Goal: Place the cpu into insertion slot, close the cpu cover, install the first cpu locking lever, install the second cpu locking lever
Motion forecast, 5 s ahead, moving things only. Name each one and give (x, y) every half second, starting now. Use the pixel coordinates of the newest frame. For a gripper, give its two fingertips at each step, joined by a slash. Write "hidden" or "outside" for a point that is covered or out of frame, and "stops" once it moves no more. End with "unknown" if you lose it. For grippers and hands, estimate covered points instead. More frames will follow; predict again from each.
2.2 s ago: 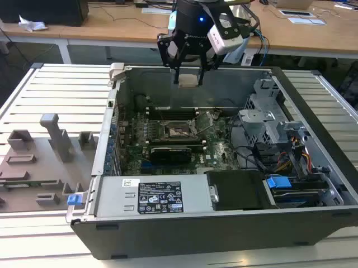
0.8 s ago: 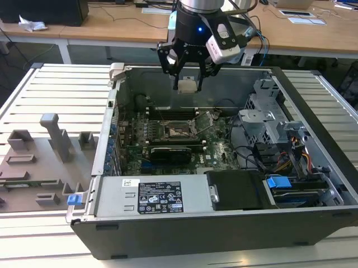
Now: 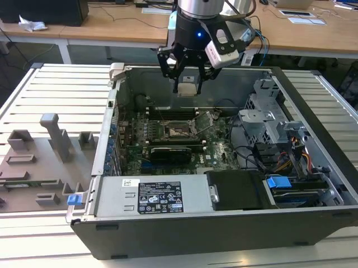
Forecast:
silver CPU chip: (187, 90) (186, 92) (186, 95) (186, 97) (186, 98) (186, 102) (185, 105) (186, 107) (186, 109) (186, 112) (186, 114)
gripper: (196, 93)/(177, 93) (196, 96)/(177, 95) (195, 98)/(177, 97) (195, 100)/(176, 99) (195, 102)/(176, 101) (194, 105)/(176, 104) (194, 108)/(176, 107) (194, 110)/(177, 109) (194, 111)/(177, 111) (194, 114)/(177, 114) (194, 117)/(177, 117)

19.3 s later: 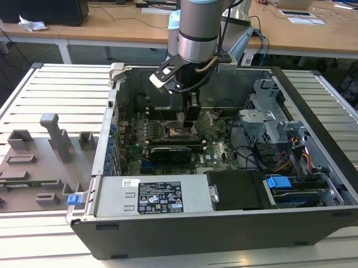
silver CPU chip: (185, 118) (185, 119) (185, 120) (185, 121) (185, 122) (184, 123) (182, 124) (182, 124) (181, 125) (179, 127) (179, 128)
gripper: (188, 127)/(186, 115) (188, 127)/(186, 115) (187, 128)/(186, 116) (187, 128)/(186, 117) (187, 130)/(186, 118) (186, 131)/(184, 119) (185, 132)/(183, 120) (184, 132)/(183, 121) (182, 132)/(181, 121) (181, 134)/(180, 123) (180, 135)/(179, 124)

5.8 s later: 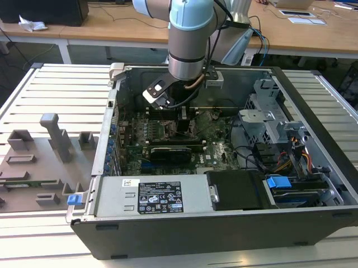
gripper: (180, 136)/(179, 125) (180, 137)/(178, 126) (180, 137)/(178, 124) (180, 136)/(179, 123) (180, 133)/(179, 120) (180, 131)/(179, 118) (181, 129)/(179, 116) (180, 127)/(179, 118) (180, 123)/(180, 121) (180, 120)/(180, 120) (180, 118)/(180, 118)

